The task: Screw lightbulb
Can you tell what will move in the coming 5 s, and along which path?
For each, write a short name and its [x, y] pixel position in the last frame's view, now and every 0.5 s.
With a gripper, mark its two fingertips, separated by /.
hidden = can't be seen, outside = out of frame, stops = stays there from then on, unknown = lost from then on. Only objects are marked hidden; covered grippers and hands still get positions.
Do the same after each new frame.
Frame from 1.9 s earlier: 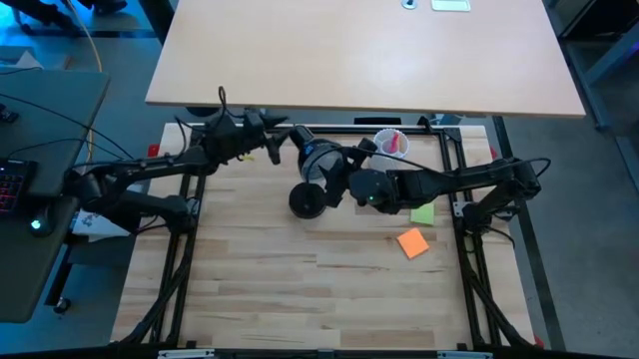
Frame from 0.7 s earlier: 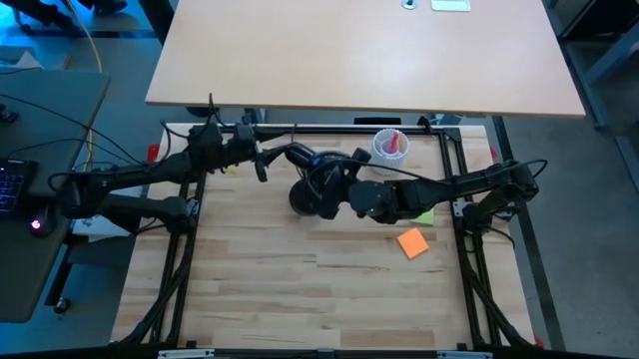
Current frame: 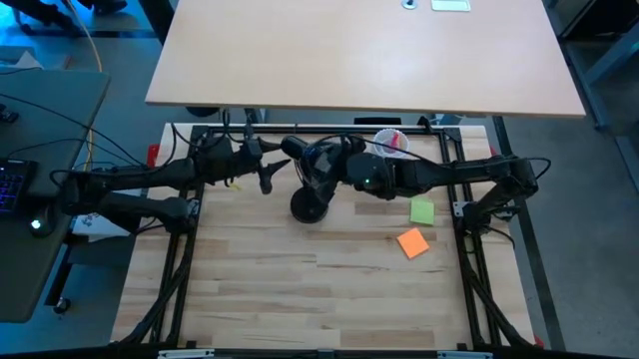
white light bulb: [318, 177] [327, 185] [336, 193] [343, 201] [340, 208] [338, 215] [335, 216] stops
robot's left gripper: [285, 146]/[290, 159] [285, 147]/[290, 160] [271, 138]/[280, 149] [273, 163]/[281, 176] [311, 204]/[313, 220] [320, 203]/[320, 220] [323, 207]/[322, 223] [323, 208]/[322, 222] [322, 205]/[323, 219] [322, 208]/[322, 221] [322, 210]/[322, 219]
robot's right gripper: [309, 165]/[321, 149] [312, 171]/[323, 153] [322, 181]/[331, 162] [350, 223]/[351, 201] [339, 228]/[338, 207] [339, 227]/[338, 206] [338, 223]/[337, 202] stops

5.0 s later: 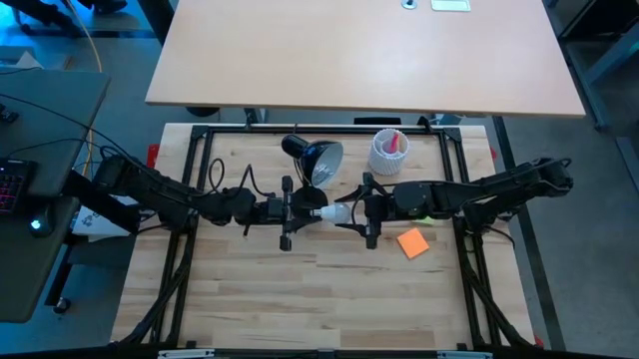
white light bulb: [332, 212] [332, 210] [326, 214] [294, 215] [295, 215] [296, 214] [303, 209] [315, 196] [331, 178] [331, 173] [326, 173]
robot's left gripper: [322, 210]/[322, 219] [322, 209]/[322, 218] [316, 210]/[316, 220] [279, 210]/[279, 220] [280, 210]/[280, 220] [281, 210]/[281, 220] [284, 203]/[284, 213] [287, 191]/[289, 201] [273, 154]/[282, 167] [273, 137]/[281, 149] [282, 139]/[288, 152]
robot's right gripper: [334, 222]/[334, 201] [332, 218]/[333, 196] [339, 222]/[339, 193] [325, 234]/[325, 204] [303, 231]/[304, 203] [296, 228]/[297, 202] [303, 224]/[305, 203] [314, 215]/[319, 195] [338, 195]/[344, 177] [328, 174]/[336, 157] [316, 194]/[323, 176]

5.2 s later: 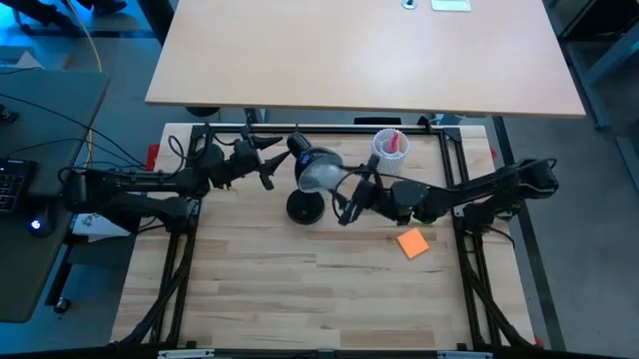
robot's left gripper: [283, 138]/[290, 151] [281, 123]/[286, 134] [288, 127]/[291, 138] [296, 140]/[295, 155] [296, 160]/[295, 171] [283, 133]/[286, 139] [302, 122]/[302, 123] [308, 120]/[308, 120] [315, 133]/[315, 133] [317, 145]/[317, 146] [318, 147]/[318, 147]
robot's right gripper: [322, 183]/[331, 165] [312, 174]/[321, 159] [312, 167]/[321, 154] [314, 164]/[323, 150] [312, 164]/[325, 151] [315, 163]/[327, 150] [319, 164]/[330, 150] [315, 162]/[327, 148] [311, 167]/[321, 153] stops

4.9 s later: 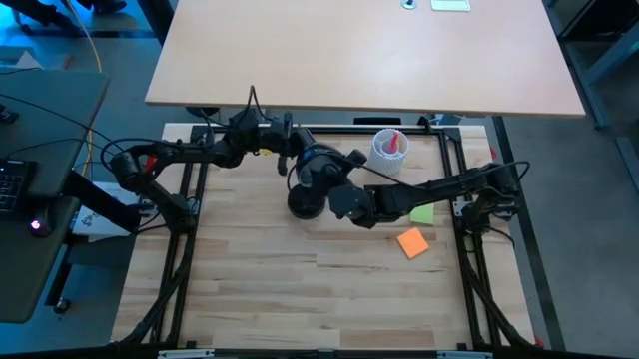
white light bulb: [316, 168] [316, 167] [318, 166] [320, 171] [321, 177] stops
robot's left gripper: [317, 146]/[317, 147] [317, 145]/[317, 146] [313, 145]/[313, 145] [308, 152]/[308, 152] [299, 141]/[299, 141] [299, 125]/[299, 125] [305, 138]/[305, 138] [307, 139]/[307, 139] [308, 140]/[308, 140] [311, 147]/[311, 147] [311, 144]/[311, 144]
robot's right gripper: [311, 163]/[323, 150] [309, 161]/[324, 150] [309, 160]/[324, 152] [312, 168]/[326, 158] [313, 174]/[325, 159] [315, 173]/[324, 157] [313, 179]/[317, 163] [314, 173]/[322, 158] stops

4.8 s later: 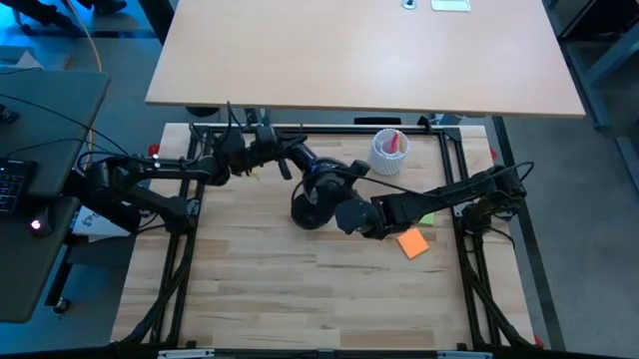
white light bulb: [319, 182] [321, 181] [324, 178] [327, 179] [329, 180] [331, 181] [332, 181] [333, 187] [333, 185] [329, 177] [329, 173]
robot's left gripper: [312, 145]/[312, 145] [309, 143]/[309, 143] [304, 142]/[304, 142] [311, 156]/[311, 156] [313, 160]/[313, 160] [313, 161]/[313, 161] [313, 160]/[313, 160] [303, 160]/[303, 160] [296, 159]/[296, 159] stops
robot's right gripper: [314, 173]/[324, 159] [311, 173]/[325, 161] [307, 178]/[323, 161] [311, 182]/[325, 163] [316, 185]/[326, 170] [319, 184]/[328, 170] [319, 186]/[328, 171] [337, 203]/[343, 188] [335, 201]/[341, 187] [328, 197]/[336, 178] [327, 191]/[337, 171]

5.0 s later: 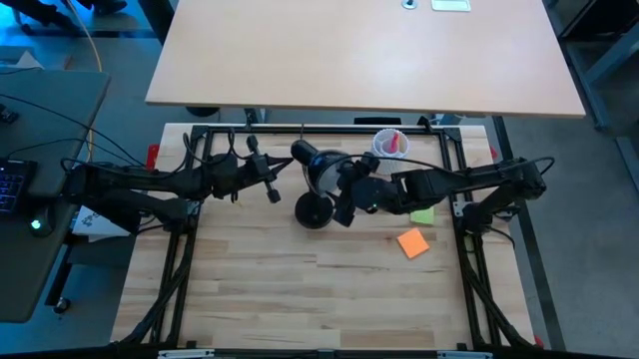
robot's right gripper: [327, 191]/[337, 171] [322, 183]/[333, 164] [326, 183]/[338, 164] [331, 189]/[341, 169] [335, 185]/[346, 166] [335, 184]/[346, 165] [338, 186]/[349, 167] [341, 191]/[352, 172] [345, 194]/[355, 175] [377, 194]/[391, 176] [352, 241]/[354, 217]

